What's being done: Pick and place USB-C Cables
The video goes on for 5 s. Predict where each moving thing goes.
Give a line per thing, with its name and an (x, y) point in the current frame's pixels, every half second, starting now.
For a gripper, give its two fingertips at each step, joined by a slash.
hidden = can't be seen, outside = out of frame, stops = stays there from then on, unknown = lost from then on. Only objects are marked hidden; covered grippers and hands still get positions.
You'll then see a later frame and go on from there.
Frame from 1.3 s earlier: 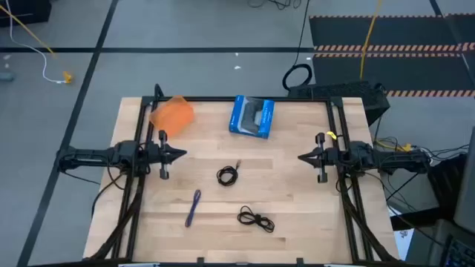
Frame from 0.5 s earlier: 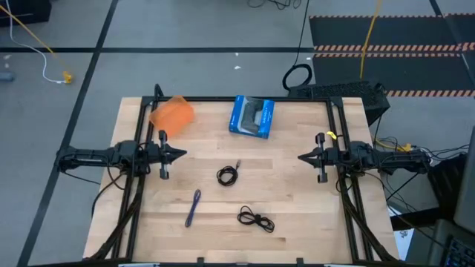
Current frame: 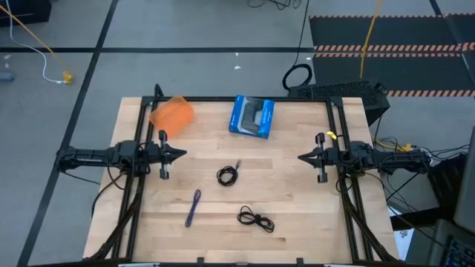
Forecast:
robot's right gripper: (297, 159)/(297, 159) (297, 159)/(297, 159) (297, 159)/(297, 159) (297, 159)/(297, 159) (297, 159)/(297, 159) (302, 154)/(302, 154) (314, 140)/(314, 140) (318, 126)/(318, 126) (324, 115)/(324, 115) (322, 109)/(322, 109) (322, 110)/(322, 110)

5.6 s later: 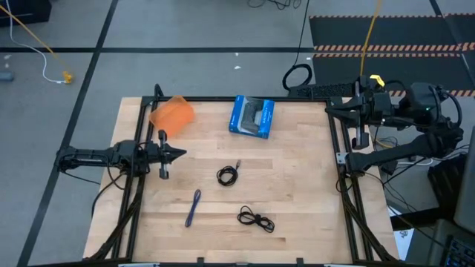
robot's left gripper: (186, 152)/(186, 152) (168, 136)/(168, 136) (157, 114)/(157, 114) (155, 97)/(155, 98) (158, 98)/(158, 99) (165, 102)/(165, 103) (187, 106)/(187, 106) (189, 113)/(189, 113) (180, 125)/(180, 126) (179, 155)/(179, 155) (183, 172)/(183, 173)
robot's right gripper: (322, 110)/(322, 110) (322, 110)/(322, 110) (322, 110)/(322, 110) (322, 109)/(322, 109) (322, 109)/(322, 109) (322, 110)/(322, 110) (321, 110)/(321, 110) (294, 117)/(294, 117) (290, 122)/(290, 122) stops

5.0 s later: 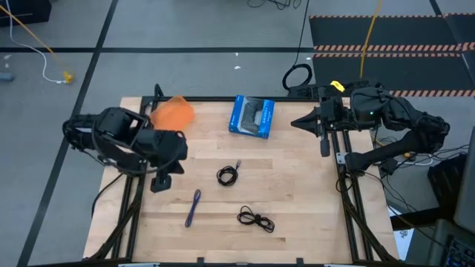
robot's left gripper: (183, 172)/(183, 173) (189, 178)/(189, 178) (183, 190)/(183, 190) (174, 200)/(174, 200) (177, 195)/(178, 195) (181, 197)/(182, 197) (186, 202)/(189, 204) (188, 207)/(194, 211) (192, 212)/(200, 217) (185, 208)/(197, 214) (186, 209)/(197, 214)

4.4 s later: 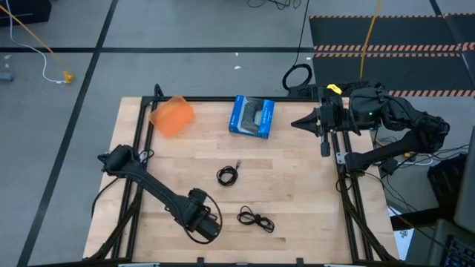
bundled blue USB-C cable: hidden hidden hidden hidden hidden hidden hidden (180, 171) (183, 160) (186, 146) (185, 122)
robot's left gripper: (187, 210)/(198, 215) (186, 209)/(198, 215) (189, 210)/(196, 213) (192, 210)/(194, 211) (193, 209)/(194, 210) (191, 204)/(192, 204) (178, 184)/(179, 184) (173, 173)/(174, 173) (181, 164)/(181, 165) (184, 152)/(184, 153) (183, 125)/(184, 126)
robot's right gripper: (291, 124)/(291, 124) (291, 125)/(291, 125) (286, 129)/(286, 129) (285, 129)/(285, 129) (285, 129)/(285, 129) (285, 129)/(285, 129) (285, 128)/(285, 128) (285, 128)/(285, 128) (285, 128)/(285, 128) (278, 134)/(278, 134) (274, 145)/(274, 145)

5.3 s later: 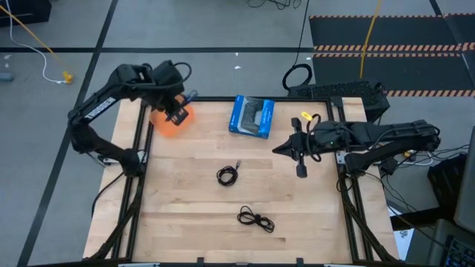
bundled blue USB-C cable: (182, 105) (176, 99) (169, 92) (167, 89) (166, 89) (166, 91) (165, 105) (169, 111) stops
robot's left gripper: (179, 110)/(179, 110) (172, 99)/(172, 100) (166, 94)/(166, 94) (164, 93)/(165, 93) (164, 92)/(164, 93) (164, 95)/(164, 95) (160, 111)/(160, 112) (168, 114)/(169, 114) stops
robot's right gripper: (272, 151)/(272, 151) (272, 154)/(272, 154) (273, 160)/(273, 160) stops

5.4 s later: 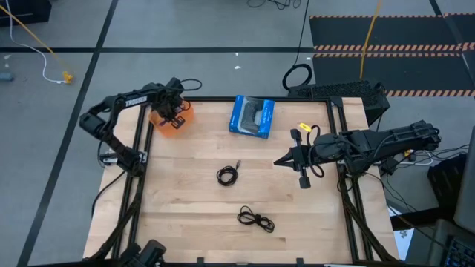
robot's left gripper: (169, 118)/(170, 118) (169, 117)/(171, 119) (166, 114)/(170, 117) (163, 115)/(166, 118) (162, 112)/(165, 115) (158, 114)/(162, 117) (164, 122)/(167, 126) (177, 135)/(178, 140) (186, 146)/(186, 152) (201, 158)/(201, 164) (202, 156)/(203, 161)
robot's right gripper: (274, 162)/(274, 162) (274, 162)/(274, 162) (274, 162)/(274, 162) (273, 162)/(273, 162) (273, 162)/(273, 162) (273, 162)/(273, 162) (273, 162)/(273, 162) (270, 163)/(270, 163) (265, 162)/(265, 162) (263, 158)/(263, 158) (270, 163)/(270, 163)

